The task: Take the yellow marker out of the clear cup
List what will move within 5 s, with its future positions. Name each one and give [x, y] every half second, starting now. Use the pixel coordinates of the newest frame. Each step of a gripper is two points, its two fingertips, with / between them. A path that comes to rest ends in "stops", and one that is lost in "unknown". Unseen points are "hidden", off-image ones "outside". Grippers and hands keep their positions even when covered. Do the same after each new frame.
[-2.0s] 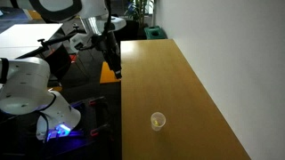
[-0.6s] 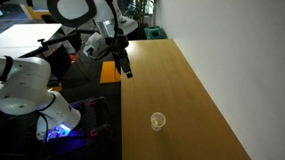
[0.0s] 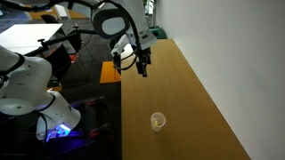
gripper: [146, 76]/[150, 64] [152, 77]/[157, 67] [151, 82]/[160, 72] [147, 89]/[160, 82] [147, 95]/[162, 93] [149, 101]/[165, 103] [148, 102]/[164, 104] [148, 103]/[163, 109] [153, 107]/[167, 112] [154, 111]/[163, 115] [153, 112]/[162, 116]

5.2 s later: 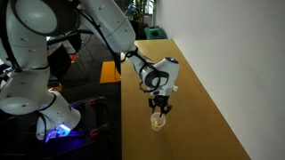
yellow marker: [156, 124] [156, 124] [156, 124] [156, 124] [156, 124] [156, 124] [156, 124] [156, 124] [156, 123] [156, 122] [156, 118]
gripper: [154, 113]/[161, 116] [153, 115]/[159, 118] [154, 116]/[160, 119] [155, 117]/[161, 121] [155, 119]/[161, 122] [154, 120]/[160, 124] [153, 121]/[159, 124] [153, 121]/[159, 125] [154, 122]/[156, 124] [154, 122]/[157, 124] [155, 117]/[158, 118]

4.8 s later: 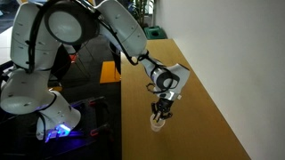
yellow marker: [156, 121] [157, 113] [165, 105] [173, 97] [173, 92] [168, 89] [162, 91] [160, 95] [165, 103] stops
gripper: [155, 120]/[158, 121] [155, 112]/[158, 113] [164, 103]/[167, 104] [173, 97]/[176, 96] [173, 93]/[176, 92] [172, 90]/[173, 88] [167, 91]/[168, 89] [166, 95]/[167, 93] [167, 98]/[167, 93] [163, 91]/[166, 85] [155, 86]/[162, 81]

